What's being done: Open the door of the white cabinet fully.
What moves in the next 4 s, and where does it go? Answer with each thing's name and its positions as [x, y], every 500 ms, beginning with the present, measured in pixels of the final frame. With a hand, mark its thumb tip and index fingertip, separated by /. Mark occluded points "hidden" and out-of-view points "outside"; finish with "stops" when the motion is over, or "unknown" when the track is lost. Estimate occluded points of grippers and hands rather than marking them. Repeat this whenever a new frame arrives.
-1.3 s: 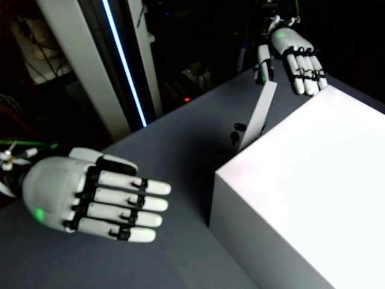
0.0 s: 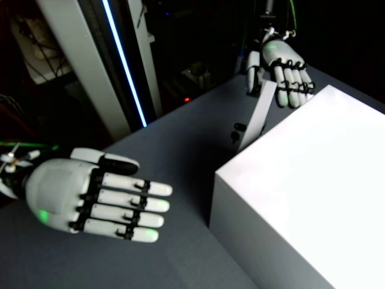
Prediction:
white cabinet door: [251, 137] [251, 137] [242, 136] [228, 136] [212, 140] [196, 147] [186, 152] stops
right robot hand: [250, 94]/[283, 107] [246, 99]/[275, 110] [236, 96]/[261, 111] [227, 94]/[241, 117] [211, 98]/[223, 125] [194, 107]/[200, 126] [186, 114]/[183, 125] [179, 111]/[180, 123] [208, 103]/[213, 122]

